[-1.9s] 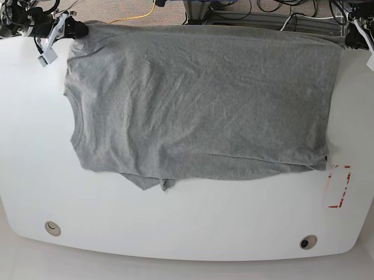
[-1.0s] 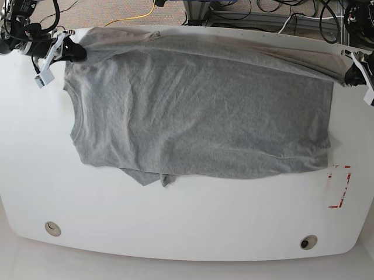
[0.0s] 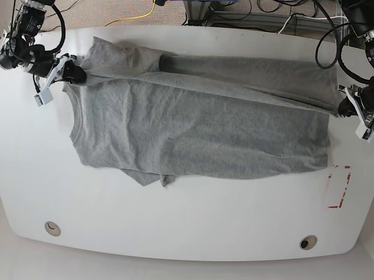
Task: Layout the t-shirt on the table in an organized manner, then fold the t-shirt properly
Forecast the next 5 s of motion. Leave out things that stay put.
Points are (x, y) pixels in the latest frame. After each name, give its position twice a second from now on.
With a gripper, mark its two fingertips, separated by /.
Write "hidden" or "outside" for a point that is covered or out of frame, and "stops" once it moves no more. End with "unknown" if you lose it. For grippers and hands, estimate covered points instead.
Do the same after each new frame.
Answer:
robot's left gripper: (341, 116)/(340, 116) (342, 117)/(335, 113) (359, 127)/(345, 121) (371, 135)/(357, 129) (372, 135)/(357, 129) (372, 135)/(357, 129) (372, 135)/(357, 129) (366, 135)/(352, 128) (365, 134)/(350, 128) (364, 132)/(350, 126) (360, 132)/(346, 125)
robot's right gripper: (82, 82)/(82, 82) (93, 79)/(72, 86) (89, 66)/(68, 71) (109, 45)/(89, 47) (131, 48)/(113, 51) (124, 49)/(123, 49) (121, 39)/(121, 39) (123, 61)/(122, 62) (119, 87)/(118, 88) (108, 107)/(107, 107) (111, 112)/(101, 115)

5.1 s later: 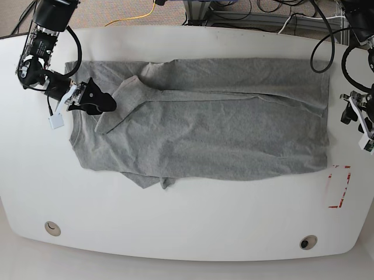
robot's left gripper: (357, 132)/(343, 125) (338, 116)/(323, 108) (327, 121)/(312, 112) (334, 127)/(318, 118) (346, 118)/(330, 111) (346, 116)/(330, 109) (354, 109)/(338, 103) (344, 94)/(330, 89) (333, 91)/(314, 83) (330, 86)/(311, 79) (317, 84)/(315, 83)
robot's right gripper: (111, 111)/(101, 114) (87, 83)/(71, 88) (75, 86)/(48, 95) (89, 84)/(59, 93) (91, 84)/(64, 89) (84, 87)/(75, 88) (82, 87)/(79, 88) stops

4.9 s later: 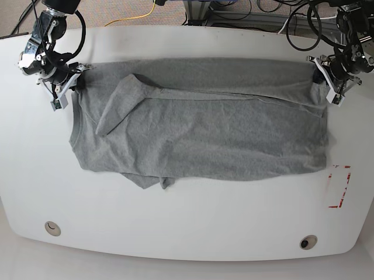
grey t-shirt: (199, 118) (202, 105) (203, 94) stops
robot's left gripper: (318, 84)/(314, 82) (319, 70)/(317, 68) (324, 62)/(322, 60) (327, 63)/(325, 62) (337, 69)/(323, 59) (351, 94)/(335, 84) (366, 142)/(348, 133) (356, 180)/(336, 172) (348, 191)/(329, 182) stops
robot's right gripper: (81, 87)/(79, 87) (82, 74)/(79, 74) (82, 55)/(80, 55) (82, 51)/(80, 52) (80, 50)/(65, 53) (77, 66)/(45, 74) (90, 123)/(58, 131) (122, 162)/(94, 171) (141, 165)/(116, 171) (157, 158)/(132, 166) (158, 157)/(147, 161)

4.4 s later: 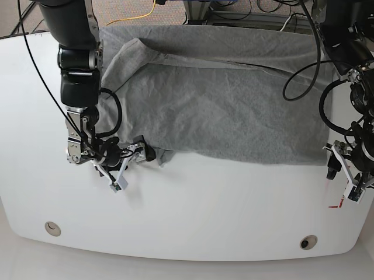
grey t-shirt: (203, 92) (202, 93) (202, 93) (201, 94) (199, 97) (198, 101) (198, 104) stops
robot's left gripper: (349, 190)/(329, 181) (348, 190)/(329, 181) (347, 185)/(328, 176) (345, 180)/(326, 171) (344, 179)/(325, 170) (344, 179)/(325, 170) (344, 179)/(325, 170) (344, 179)/(325, 170) (342, 179)/(323, 170) (342, 179)/(323, 170) (339, 176)/(320, 167)
robot's right gripper: (151, 158)/(126, 166) (160, 157)/(144, 162) (151, 158)/(150, 158) (132, 182)/(131, 182) (132, 198)/(132, 198) (133, 215)/(131, 216) (133, 205)/(106, 219) (107, 171)/(85, 177) (114, 156)/(93, 162) (120, 157)/(98, 162) (120, 154)/(98, 161)

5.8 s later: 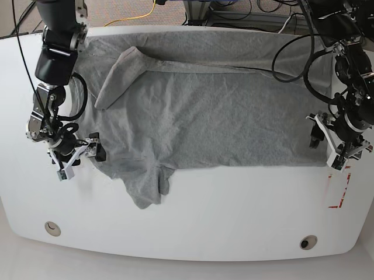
robot's left gripper: (331, 159)/(312, 150) (331, 160)/(312, 150) (331, 159)/(312, 150) (343, 158)/(324, 151) (357, 160)/(340, 163) (354, 162)/(340, 168) (334, 162)/(320, 167) (328, 164)/(314, 167) (321, 165)/(320, 165) (316, 180)/(315, 180) (315, 178)/(314, 178)
robot's right gripper: (104, 161)/(81, 164) (93, 168)/(73, 164) (116, 169)/(96, 168) (108, 166)/(100, 166) (106, 164)/(105, 164) (105, 164)/(103, 164) (105, 161)/(104, 162) (105, 162)/(104, 162) (105, 162)/(104, 162) (93, 168)/(92, 168) (88, 163)/(87, 164)

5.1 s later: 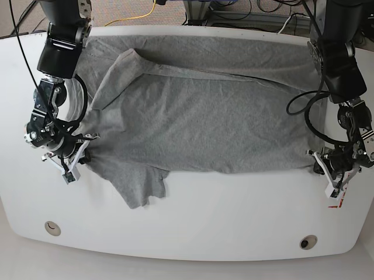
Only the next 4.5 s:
grey t-shirt: (193, 108) (193, 101) (192, 94) (191, 88) (189, 86) (188, 83) stops
robot's left gripper: (316, 174)/(315, 174) (323, 164)/(322, 163) (334, 153)/(333, 153) (332, 139)/(331, 139) (332, 128)/(331, 127) (344, 122)/(343, 121) (344, 120)/(343, 119) (349, 121)/(337, 115) (360, 155)/(342, 148) (358, 176)/(340, 170)
robot's right gripper: (88, 162)/(87, 162) (74, 154)/(73, 154) (72, 144)/(71, 144) (72, 129)/(71, 129) (70, 118)/(69, 118) (63, 111)/(62, 112) (69, 97)/(68, 97) (82, 87)/(58, 95) (65, 110)/(32, 117) (78, 139)/(46, 145)

